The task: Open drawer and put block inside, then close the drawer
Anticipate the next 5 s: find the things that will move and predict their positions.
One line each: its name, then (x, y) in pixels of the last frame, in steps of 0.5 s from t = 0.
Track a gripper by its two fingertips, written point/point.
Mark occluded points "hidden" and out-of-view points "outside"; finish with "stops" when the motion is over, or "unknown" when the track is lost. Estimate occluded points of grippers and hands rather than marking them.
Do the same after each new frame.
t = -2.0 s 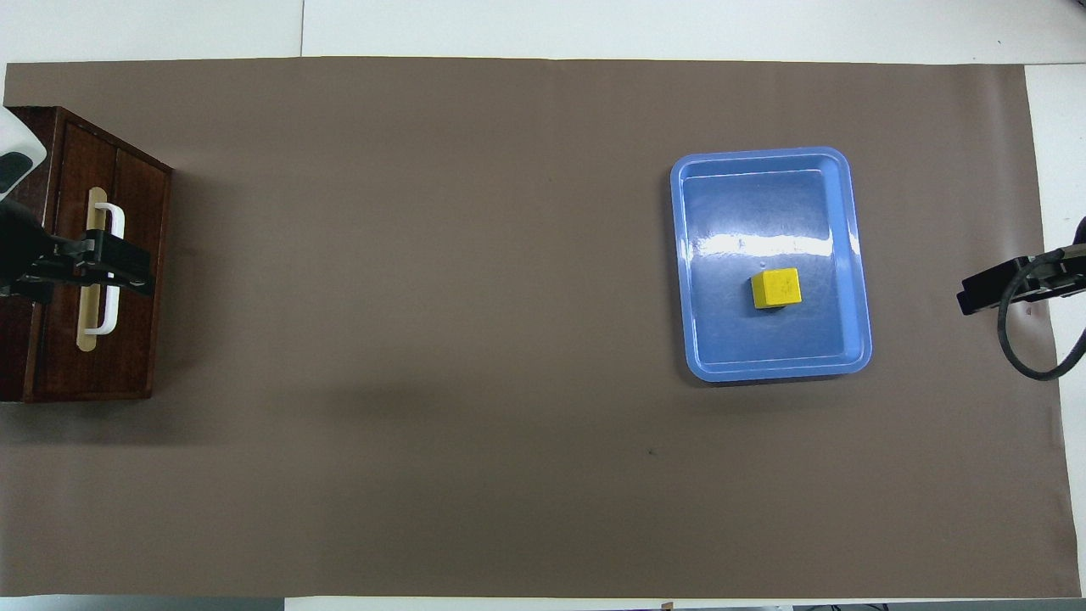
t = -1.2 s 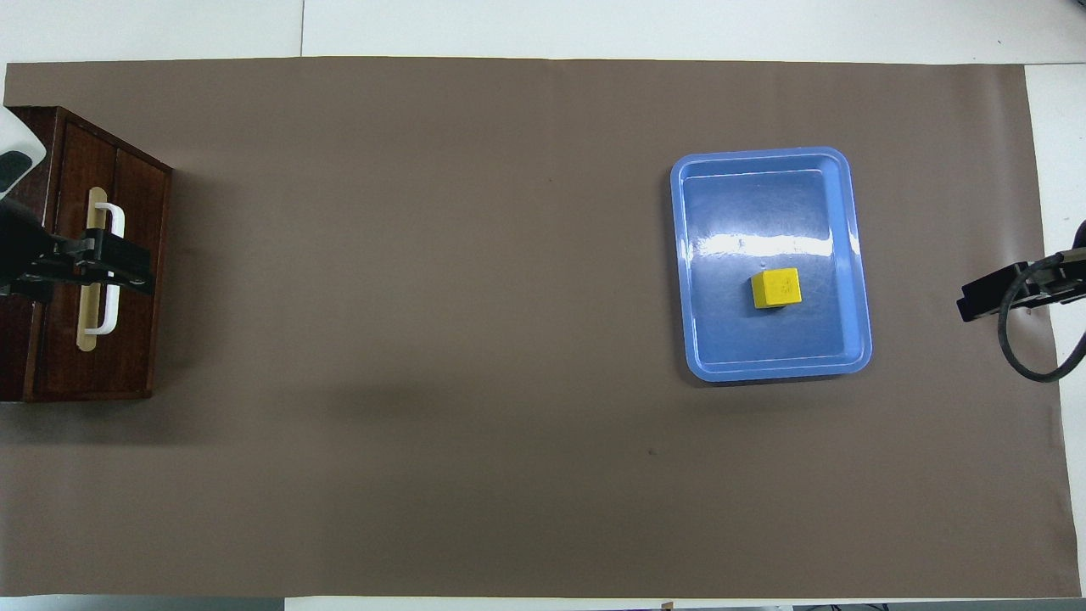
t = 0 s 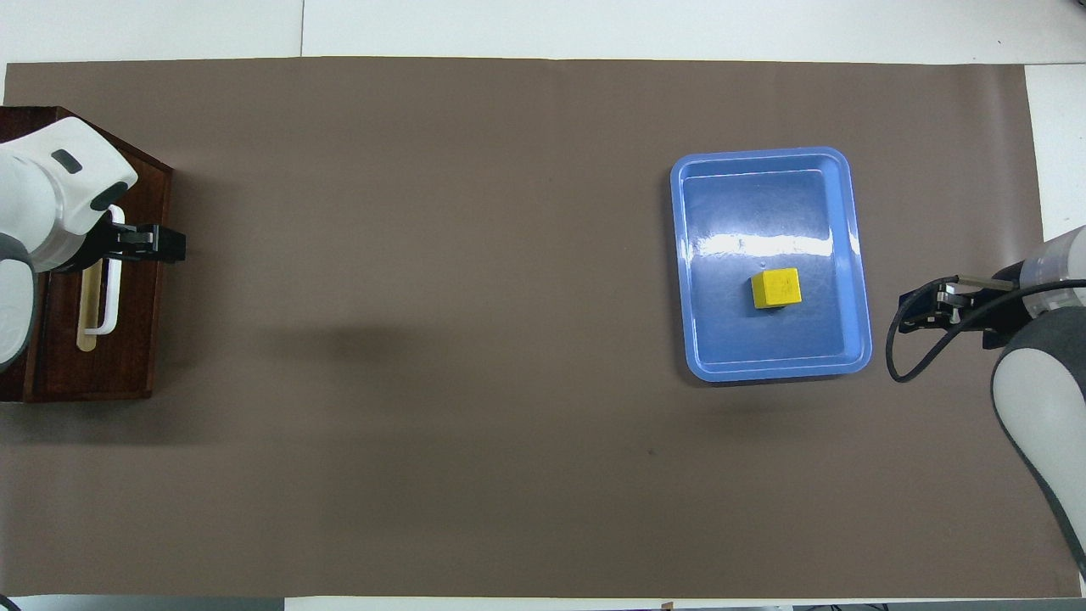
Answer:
yellow block: (777, 289) (777, 289) (777, 289) (777, 289) (777, 289) (777, 289) (777, 289) (777, 288) (773, 283) (748, 272) (680, 267)
wooden drawer with white handle: (81, 265) (81, 265) (81, 265) (97, 263) (112, 262) stops
robot's left gripper: (168, 252)/(80, 250) (181, 242)/(102, 234) (182, 256)/(106, 249) (222, 257)/(150, 247) (270, 259)/(199, 250) (278, 261)/(207, 255) (262, 248)/(185, 244) (257, 240)/(177, 252) (256, 232)/(187, 275) (246, 221)/(195, 284) (270, 222)/(245, 300)
robot's right gripper: (982, 338)/(903, 323) (922, 332)/(855, 301) (850, 319)/(813, 264) (822, 321)/(801, 262) (815, 323)/(799, 265) (801, 318)/(786, 259) (795, 317)/(781, 259) (789, 311)/(778, 259) (779, 303)/(772, 269) (769, 284)/(760, 247) (704, 283)/(693, 241)

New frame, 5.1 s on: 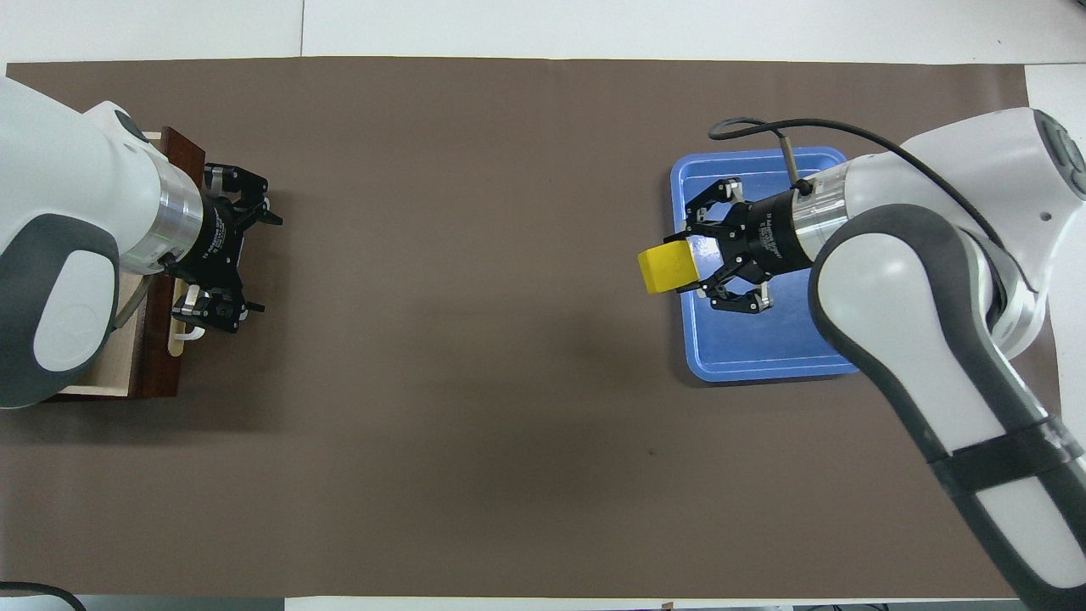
yellow block: (667, 266) (549, 300) (506, 289) (496, 300) (497, 300) (497, 301) (496, 305) (462, 308) (269, 277) (104, 265) (98, 286)
robot's left gripper: (270, 222)/(253, 301) (321, 235)/(326, 315) (416, 299)/(433, 377) (453, 274)/(475, 351) (468, 263)/(486, 339) (483, 280)/(494, 335) (483, 285)/(492, 330) (465, 291)/(471, 336) (258, 247)/(253, 294) (73, 236)/(64, 283) (98, 265)/(89, 308)
robot's right gripper: (682, 285)/(670, 243) (559, 321)/(544, 276) (517, 312)/(512, 265) (508, 325)/(504, 278) (511, 324)/(507, 278) (511, 328)/(507, 282) (512, 330)/(507, 284) (535, 327)/(532, 248) (609, 297)/(605, 220) (724, 294)/(703, 218) (829, 308)/(784, 242)

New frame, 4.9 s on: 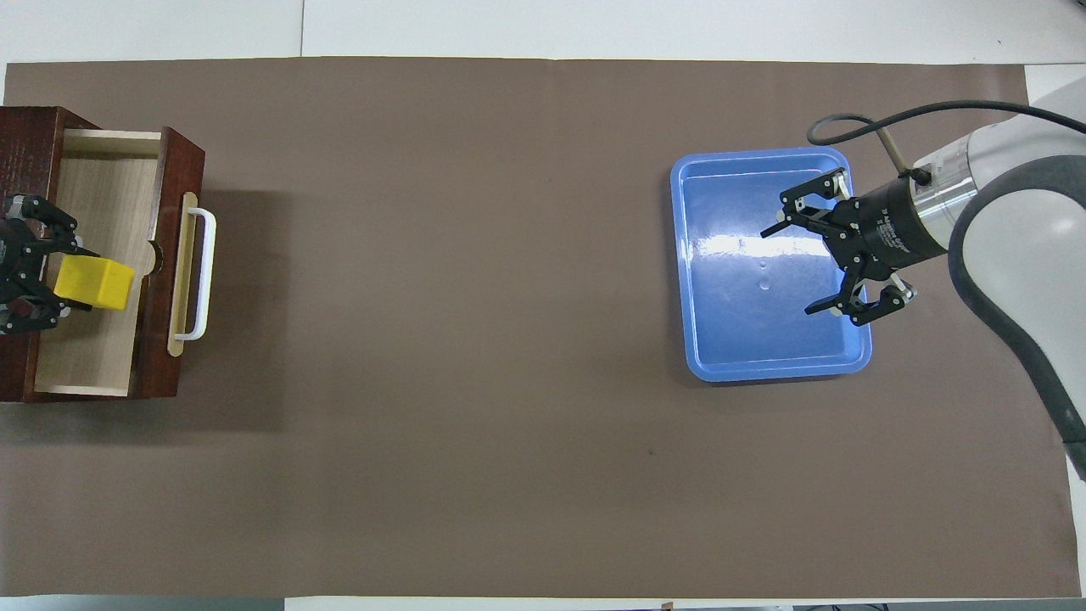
yellow block: (95, 282) (107, 297) (113, 304) (114, 304) (114, 304) hidden hidden hidden hidden hidden hidden
wooden drawer with white handle: (119, 263) (119, 263) (119, 263) (119, 263) (119, 263) (109, 263) (97, 263) (86, 264) stops
robot's left gripper: (88, 258)/(80, 301) (101, 280)/(96, 322) (112, 284)/(112, 324) (87, 252)/(85, 325) (201, 241)/(184, 315) (160, 243)/(156, 314) (104, 239)/(105, 310) (79, 247)/(77, 317) (74, 247)/(70, 318) (119, 246)/(73, 318) (151, 287)/(68, 327)
robot's right gripper: (805, 304)/(766, 235) (911, 317)/(847, 269) (1010, 325)/(927, 309) outside/(997, 333) outside/(1017, 319) (1081, 283)/(989, 295) (1051, 274)/(964, 285) stops

